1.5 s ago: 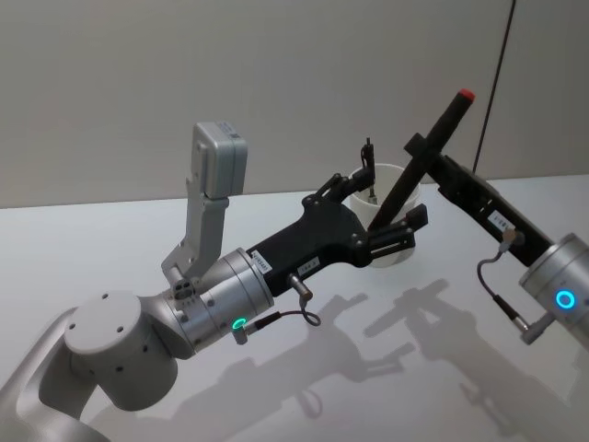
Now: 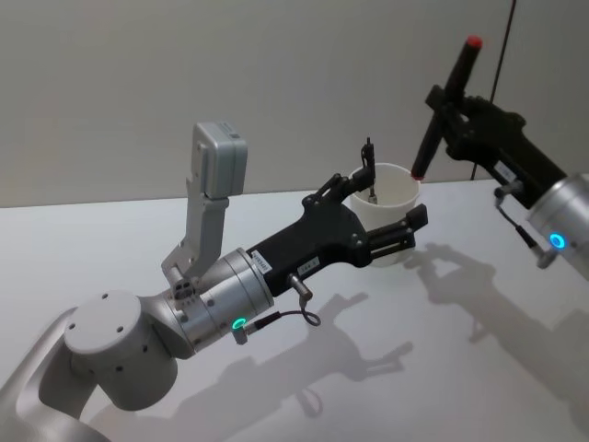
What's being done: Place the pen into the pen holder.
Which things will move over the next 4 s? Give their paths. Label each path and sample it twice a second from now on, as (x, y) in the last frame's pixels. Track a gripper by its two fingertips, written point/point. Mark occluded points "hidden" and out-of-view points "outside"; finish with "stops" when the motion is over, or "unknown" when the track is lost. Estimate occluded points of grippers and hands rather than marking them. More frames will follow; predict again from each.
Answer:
black marker with red ends: (445, 109) (420, 120) (400, 151) (388, 178) (380, 193) stops
robot's left gripper: (373, 178)/(424, 215) (373, 178)/(424, 215) (373, 178)/(424, 215) (373, 178)/(424, 215) (373, 178)/(424, 215) (373, 178)/(424, 215) (349, 177)/(402, 212) (307, 171)/(362, 203) (263, 160)/(320, 191)
robot's right gripper: (434, 91)/(445, 88) (403, 104)/(415, 99) (388, 121)/(399, 116) (371, 131)/(401, 116) (362, 137)/(414, 111) (391, 130)/(447, 106) (403, 145)/(460, 123) (428, 175)/(487, 154) (451, 201)/(513, 181)

